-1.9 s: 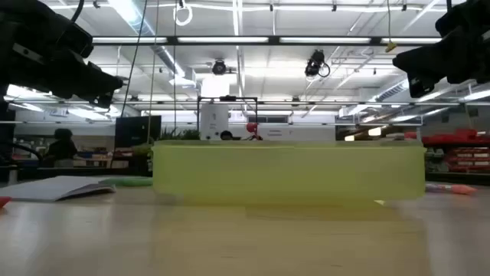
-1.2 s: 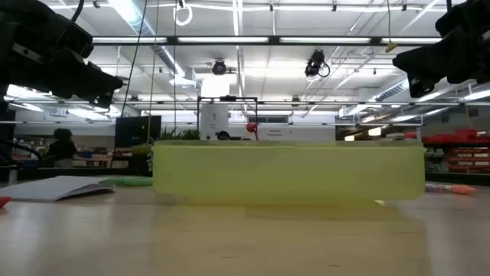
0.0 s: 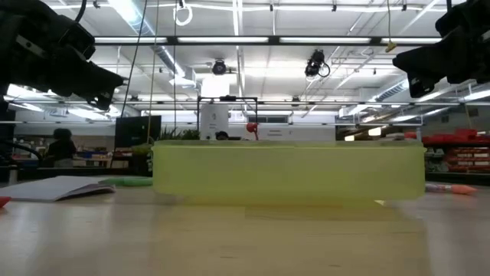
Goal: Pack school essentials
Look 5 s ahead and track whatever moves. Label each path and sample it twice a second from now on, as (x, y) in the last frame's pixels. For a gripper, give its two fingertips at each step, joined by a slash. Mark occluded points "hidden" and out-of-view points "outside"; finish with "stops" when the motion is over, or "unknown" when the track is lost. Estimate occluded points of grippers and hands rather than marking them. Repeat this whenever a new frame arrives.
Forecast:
robot's left gripper: (122, 84)/(120, 82) (123, 81)/(121, 79) (119, 119)/(118, 117) (110, 154)/(110, 152) (103, 164)/(107, 162) (123, 162)/(131, 161) (131, 160)/(134, 160) (143, 155)/(126, 162) (152, 151)/(137, 157) (150, 153)/(121, 159) (150, 153)/(119, 159)

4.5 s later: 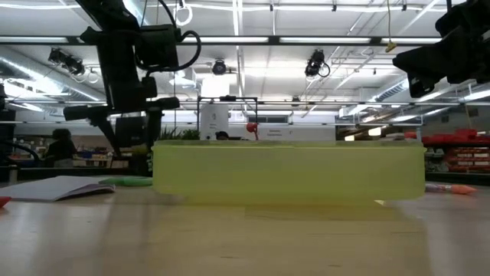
robot's left gripper: (150, 153)/(121, 159) (150, 153)/(119, 159) (148, 154)/(117, 159) (149, 154)/(119, 159) (142, 156)/(111, 159) (144, 169)/(114, 174) (165, 158)/(142, 165) (173, 159)/(156, 163) (149, 168)/(126, 169) (149, 177)/(122, 179) (142, 186)/(118, 187)

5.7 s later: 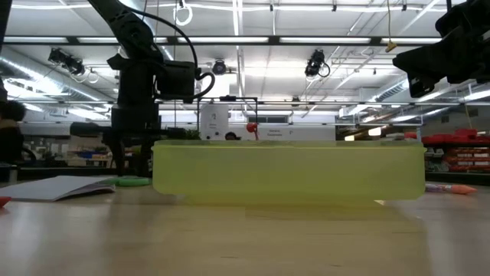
green-handled scissors: (126, 182) (127, 173) (133, 152) (147, 133) (182, 105) (233, 98) (284, 91) (325, 91) (325, 119) (313, 138) (299, 155)
robot's left gripper: (130, 191)/(117, 191) (136, 175)/(123, 174) (145, 154)/(133, 154) (159, 136)/(145, 136) (190, 115)/(176, 116) (236, 109)/(222, 111) (282, 106)/(268, 108) (314, 95)/(308, 94) (301, 118)/(303, 115) (279, 148)/(281, 147) (271, 162)/(272, 163)

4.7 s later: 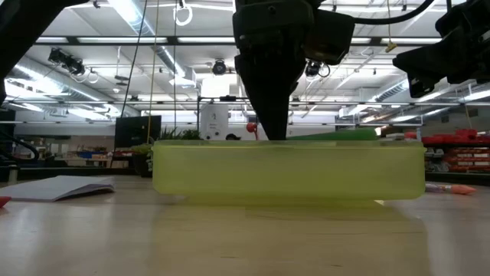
green-handled scissors: (305, 143) (296, 163) (298, 186) (299, 196) stops
translucent yellow-green pencil box: (289, 170) (279, 169) (278, 177) stops
robot's left gripper: (277, 148)/(278, 147) (270, 163)/(271, 164) (269, 163)/(270, 164) (263, 155)/(263, 155) (248, 124)/(244, 126) (234, 116)/(229, 118) (222, 104)/(216, 105) (205, 96)/(197, 97) (162, 92)/(154, 93) (76, 113)/(61, 111) (3, 147)/outside

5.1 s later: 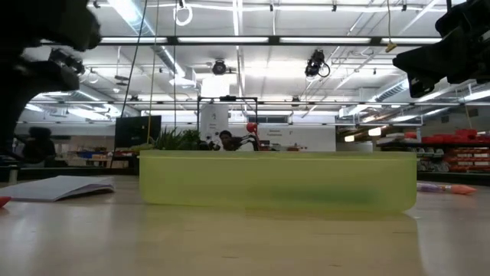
red eraser: (2, 202) (2, 202) (2, 202) (2, 202) (2, 202) hidden (3, 151) (56, 127) (160, 123) (209, 145) (213, 178)
robot's left gripper: outside outside outside outside outside outside (2, 147)/outside (62, 120)/(51, 120) (182, 114)/(178, 113) (221, 161)/(218, 163) (218, 171)/(212, 175)

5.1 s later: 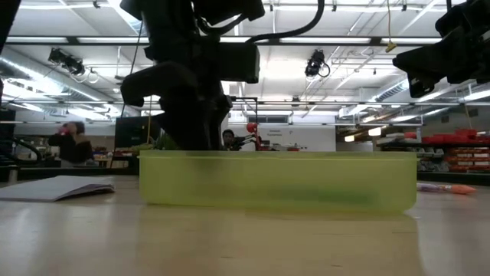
robot's left gripper: (218, 171)/(211, 175) (218, 157)/(209, 160) (235, 138)/(227, 140) (276, 121)/(272, 125) (288, 141)/(285, 145) (300, 150)/(296, 156) (310, 149)/(301, 159) (306, 150)/(299, 161) (294, 163)/(287, 172) (291, 175)/(290, 178) (291, 176)/(290, 177)

